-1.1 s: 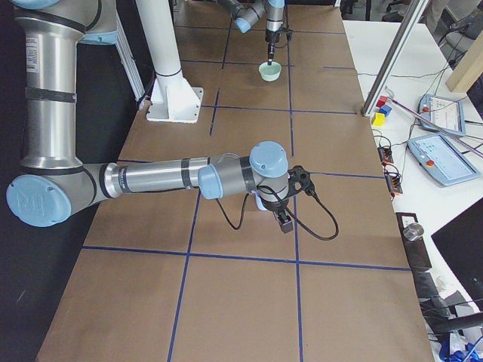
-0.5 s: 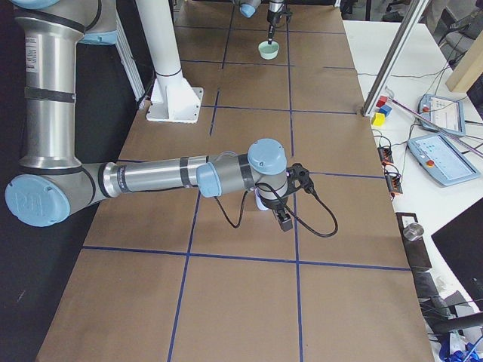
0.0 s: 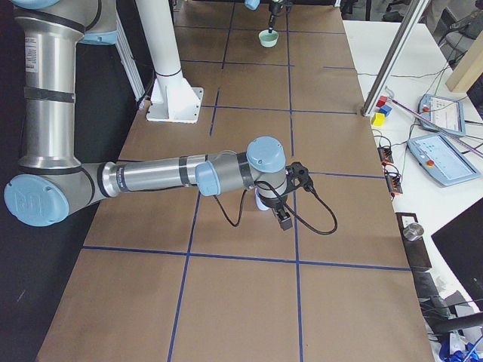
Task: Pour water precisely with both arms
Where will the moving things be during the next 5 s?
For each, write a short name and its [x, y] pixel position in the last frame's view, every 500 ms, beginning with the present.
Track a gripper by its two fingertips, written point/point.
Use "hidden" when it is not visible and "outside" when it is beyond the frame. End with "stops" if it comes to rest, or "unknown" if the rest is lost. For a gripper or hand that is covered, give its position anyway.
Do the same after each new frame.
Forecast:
robot's left gripper: [271, 34]/[271, 35] [270, 36]/[270, 36] [270, 37]/[270, 37] [270, 35]/[269, 39] [278, 21]/[276, 25] outside/[280, 4] outside outside outside outside outside
robot's right gripper: [271, 203]/[284, 225] [271, 202]/[284, 225] [271, 202]/[284, 225] [272, 201]/[285, 224] [271, 200]/[282, 223] [260, 211]/[267, 236] [255, 213]/[262, 238] stops

